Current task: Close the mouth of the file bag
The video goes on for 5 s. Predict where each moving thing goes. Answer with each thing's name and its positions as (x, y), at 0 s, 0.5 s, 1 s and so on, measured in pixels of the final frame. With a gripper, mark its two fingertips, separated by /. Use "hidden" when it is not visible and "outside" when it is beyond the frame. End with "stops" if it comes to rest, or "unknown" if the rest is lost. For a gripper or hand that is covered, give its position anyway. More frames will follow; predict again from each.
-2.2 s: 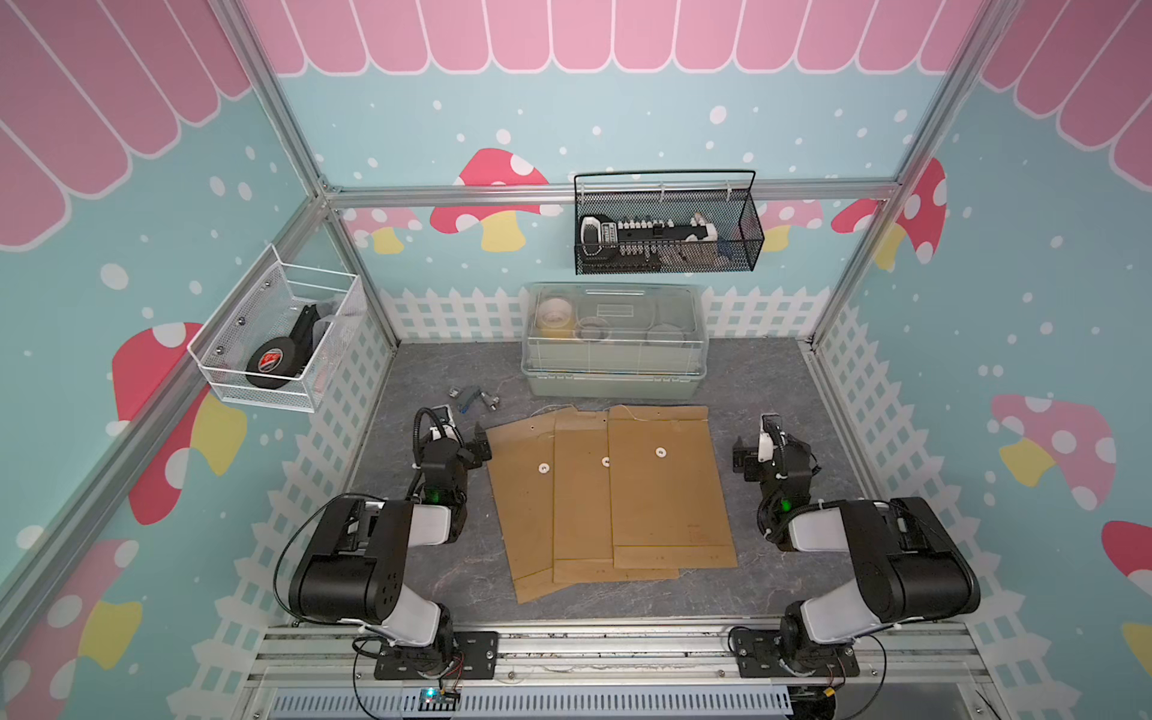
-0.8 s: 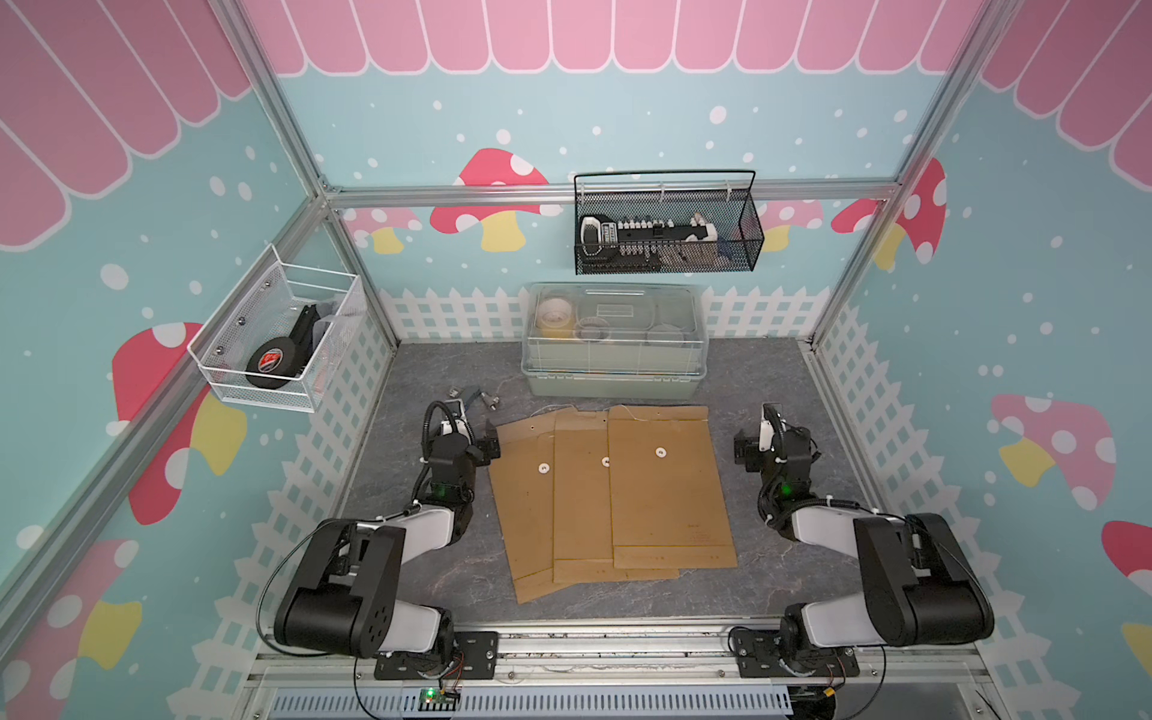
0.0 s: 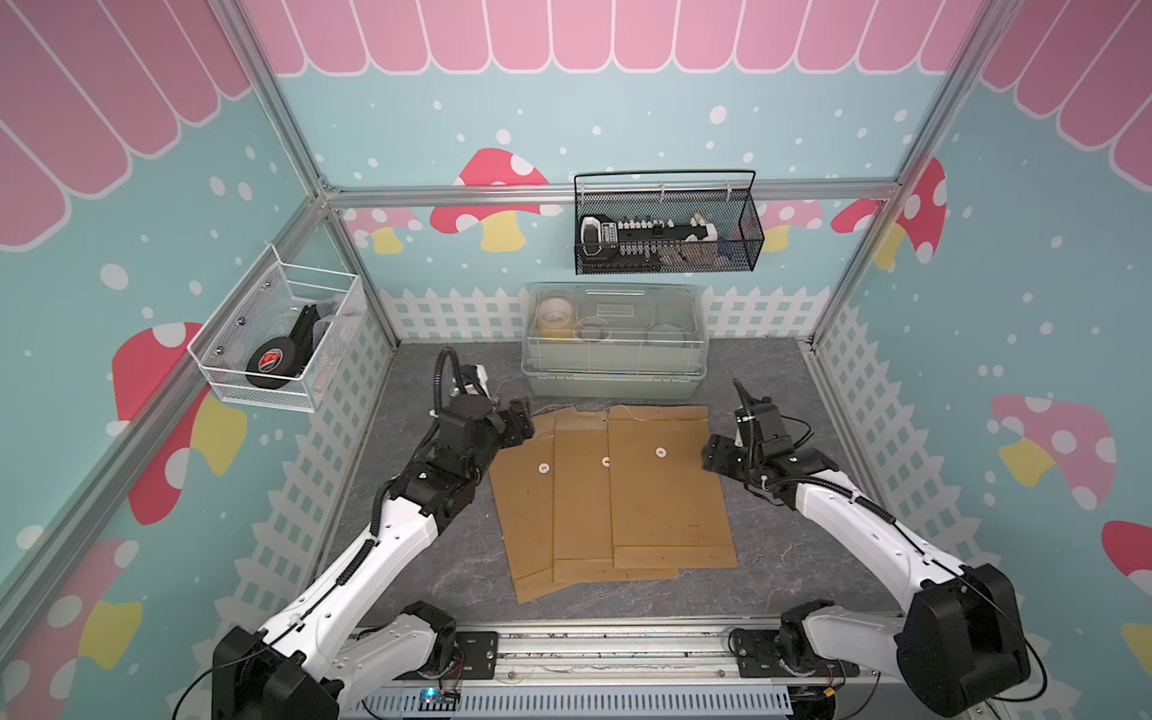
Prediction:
brown paper file bag: (610, 495) (610, 495) (601, 495) (580, 497) (558, 499) (499, 506) stops
brown paper file bag: (554, 499) (553, 499) (544, 500) (524, 508) (504, 515) (484, 518) stops
robot's left gripper: (488, 409)/(527, 400) (592, 469)/(626, 469) (572, 488)/(601, 477) (555, 487)/(589, 479) (606, 497)/(637, 492) (554, 507)/(585, 501) (622, 481)/(654, 477) (614, 483)/(645, 479) (615, 484)/(642, 480) (605, 493)/(632, 486) (590, 501)/(624, 491)
robot's right gripper: (703, 452)/(735, 462) (650, 476)/(676, 486) (674, 483)/(700, 493) (708, 474)/(739, 487) (702, 463)/(730, 476) (707, 469)/(736, 482) (708, 482)/(736, 492) (692, 476)/(709, 485) (699, 493)/(705, 496) (710, 504)/(711, 504) (707, 499)/(707, 499)

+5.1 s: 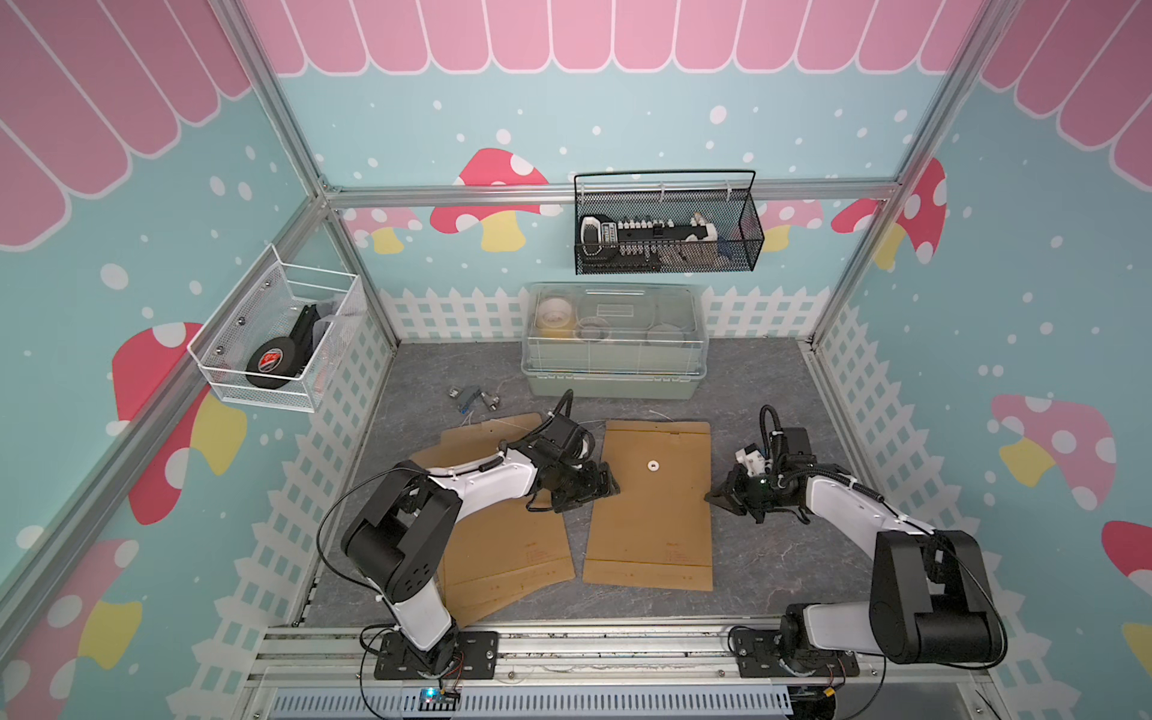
brown paper file bag: (653, 502) (654, 506) (658, 507) (665, 504) (669, 499) (671, 493) (666, 493) (657, 459) (659, 448) (653, 453) (649, 458)
robot's left gripper: (584, 503)/(619, 492) (588, 527)/(617, 510) (602, 515)/(609, 510) (611, 499)/(612, 498) (627, 487)/(628, 486) (635, 484)/(645, 473) (621, 494)/(622, 493) (621, 457)/(622, 455) (624, 448)/(624, 447) (612, 447)/(615, 441) (578, 485)/(593, 458)
robot's right gripper: (706, 498)/(706, 498) (701, 505)/(701, 505) (710, 508)/(713, 511) (710, 514)/(728, 531) (706, 515)/(721, 532) (703, 506)/(715, 520) (703, 504)/(718, 519) (692, 491)/(709, 516) (690, 464)/(693, 484) (694, 464)/(694, 465) (700, 447)/(700, 448)

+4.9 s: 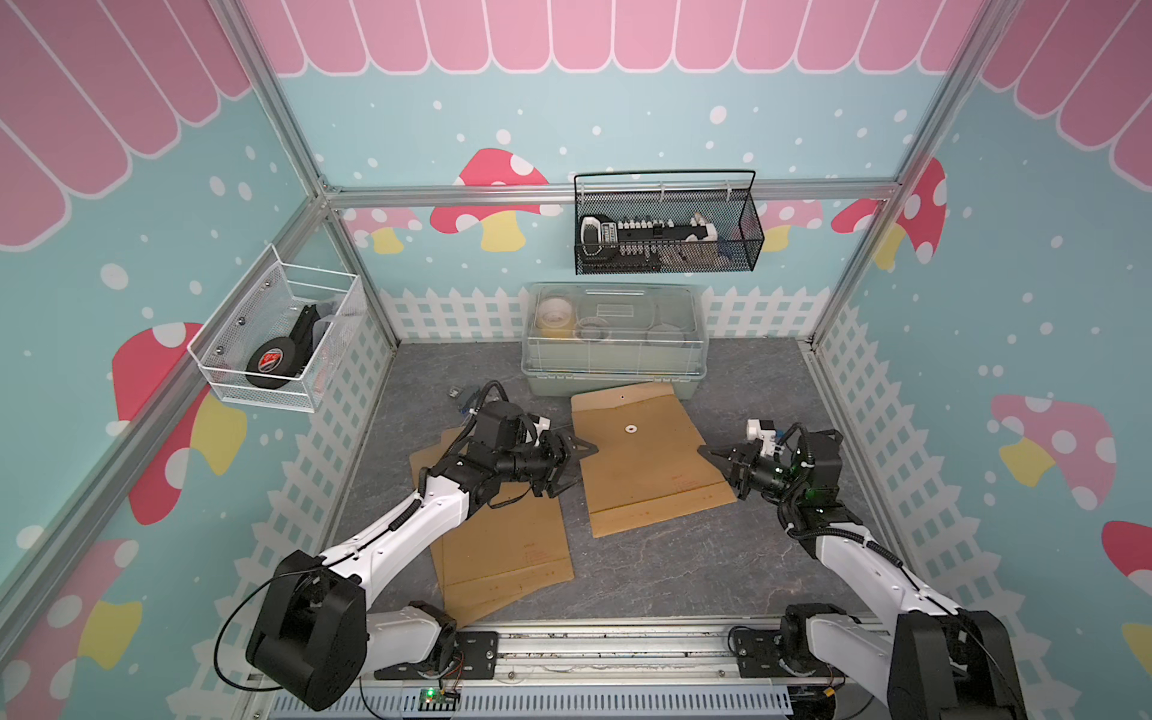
brown paper file bag: (648, 457) (655, 463) (653, 458) (647, 444) (650, 433) (642, 430) (634, 440) (626, 446) (618, 449) (616, 449) (623, 439)
robot's left gripper: (583, 475)/(597, 450) (587, 505)/(607, 476) (619, 465)/(627, 446) (616, 428)/(617, 427) (619, 404)/(620, 404) (624, 394)/(624, 395) (629, 408)/(629, 409) (622, 413)/(622, 414) (611, 414)/(611, 415) (610, 418)/(610, 420) (610, 397)/(612, 410)
robot's right gripper: (699, 449)/(699, 449) (703, 450)/(703, 451) (703, 456)/(703, 457) (703, 459)/(704, 459) (711, 440)/(722, 452) (744, 367)/(769, 375) (705, 354)/(723, 352) (691, 374)/(706, 366) (686, 389)/(699, 377) (665, 402)/(674, 392) (663, 404)/(663, 404)

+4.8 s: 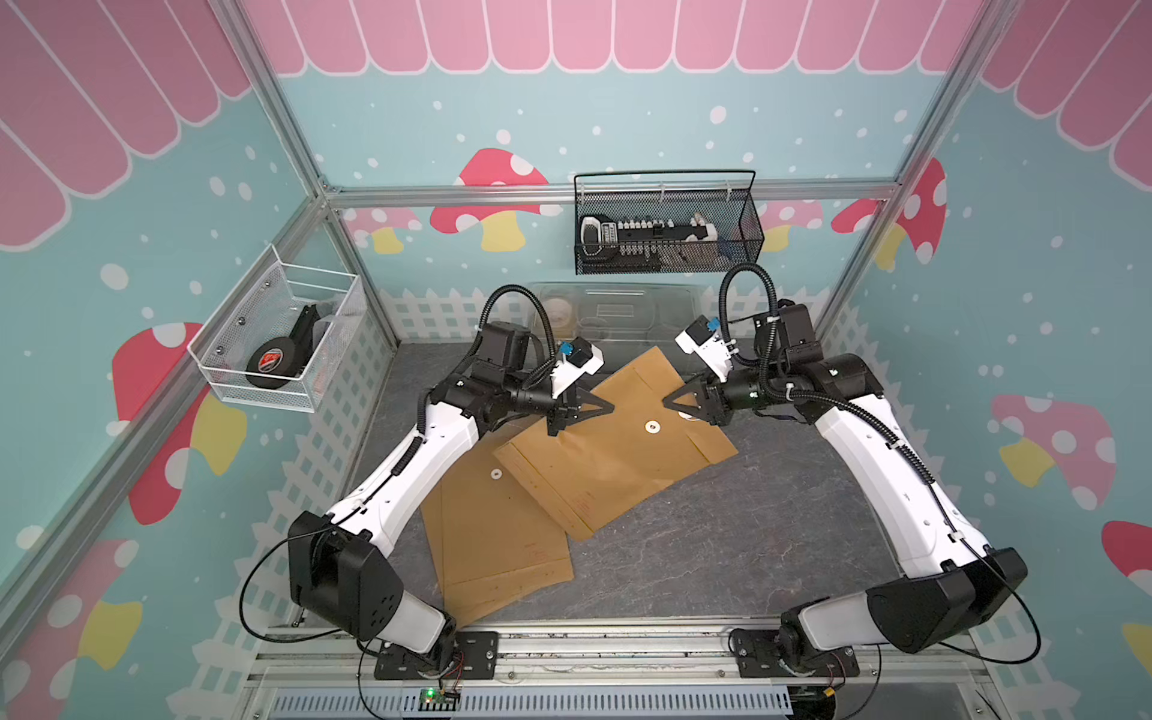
brown paper file bag: (617, 443) (632, 434) (637, 434) (634, 432) (634, 428) (637, 426) (633, 407) (618, 371) (627, 357) stops
robot's left gripper: (611, 407)/(612, 409) (622, 369)/(627, 405) (642, 361)/(645, 394) (635, 358)/(640, 392) (645, 379)/(645, 392) (632, 388)/(633, 408) (630, 399)/(630, 400) (614, 356)/(614, 358) (617, 337)/(617, 338) (628, 340)/(628, 341) (628, 338)/(628, 339)
robot's right gripper: (665, 402)/(667, 399) (657, 409)/(658, 409) (655, 414)/(655, 413) (655, 411)/(655, 411) (654, 406)/(654, 406) (656, 401)/(656, 400) (655, 397)/(660, 388) (732, 352)/(761, 342) (712, 412)/(734, 410) (693, 388)/(714, 382) (694, 376)/(706, 373)

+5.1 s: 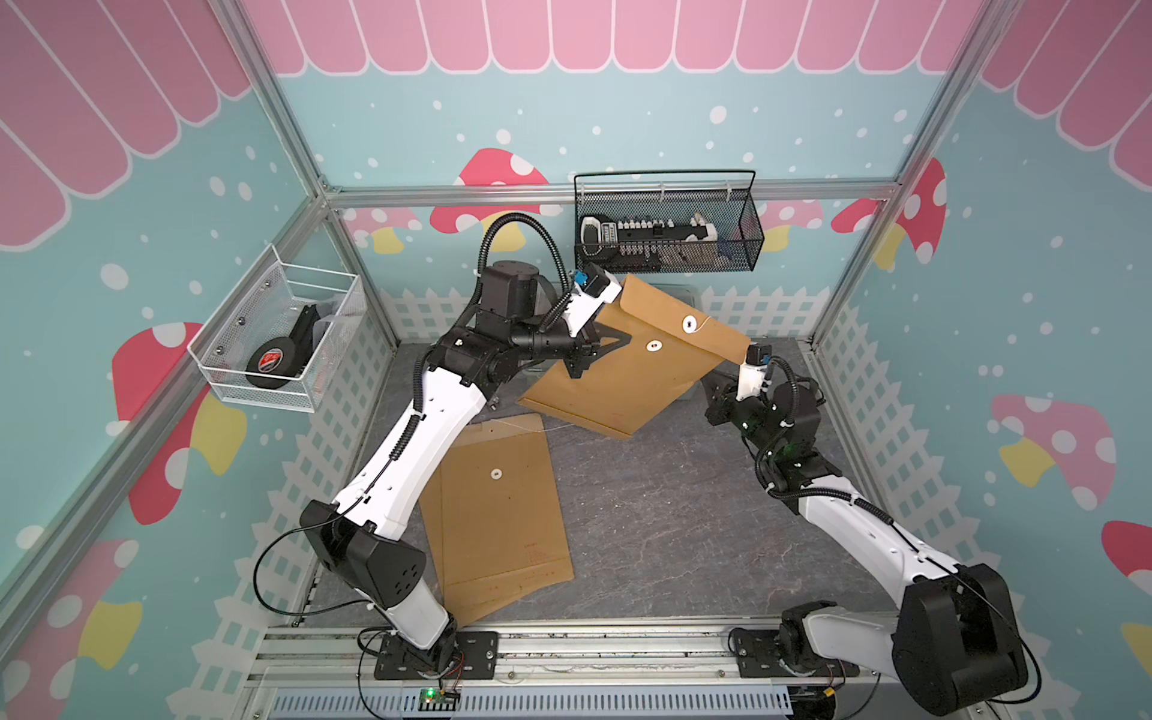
brown paper file bag: (634, 356) (613, 358) (598, 365) (613, 361) (634, 370) (639, 373) (639, 374) (642, 375) (651, 378) stops
robot's left gripper: (627, 338)/(628, 339) (599, 338)/(600, 339) (595, 344)/(596, 345) (599, 325)/(600, 325) (631, 334)/(632, 334) (630, 332)/(631, 332) (629, 332)/(630, 332) (635, 337)/(637, 337) (653, 346)/(654, 346) (658, 347)/(660, 347) (648, 344)/(649, 344)
robot's right gripper: (701, 372)/(704, 371) (748, 348)/(748, 348) (763, 342)/(763, 342) (736, 364)/(737, 364) (681, 394)/(682, 394) (662, 414)/(662, 414) (667, 431)/(668, 431) (672, 434)/(673, 434) (666, 442)/(666, 442) (650, 443)/(651, 442) (674, 427)/(675, 427)

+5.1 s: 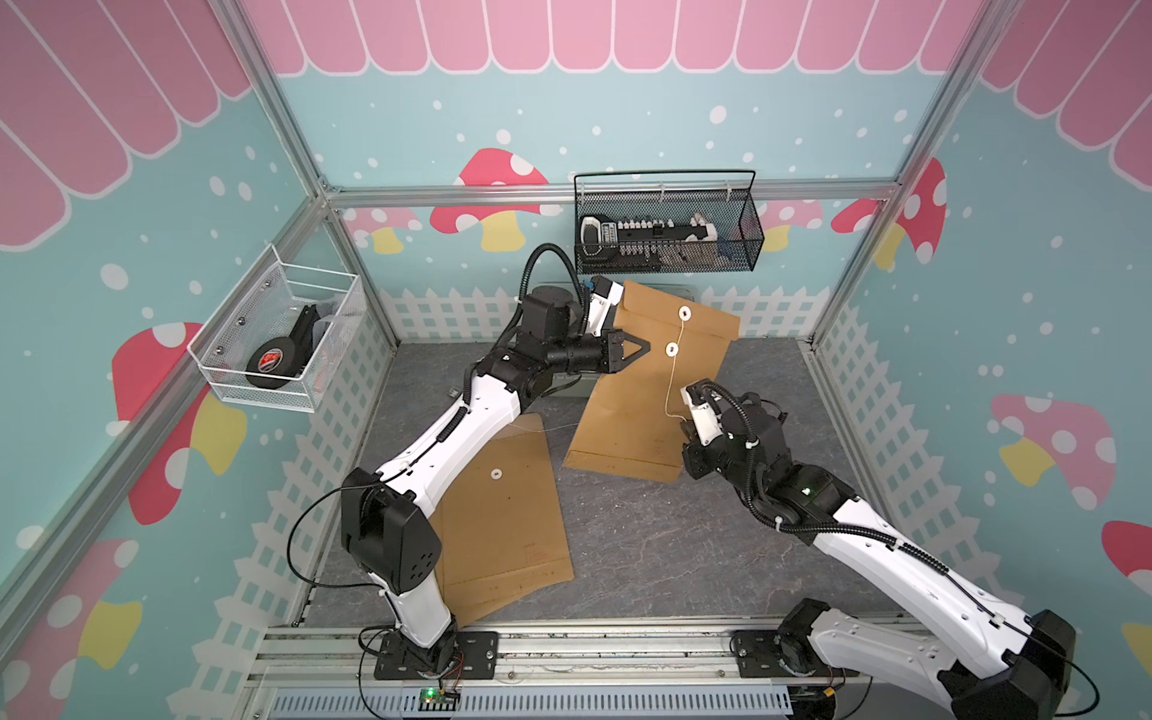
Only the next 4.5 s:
robot's right gripper: (681, 425)/(682, 425) (693, 405)/(693, 405) (723, 388)/(724, 387) (734, 373)/(734, 373) (726, 366)/(727, 365) (719, 354)/(720, 354) (661, 384)/(662, 384) (621, 420)/(621, 420) (627, 427)/(627, 427) (636, 431)/(636, 431)

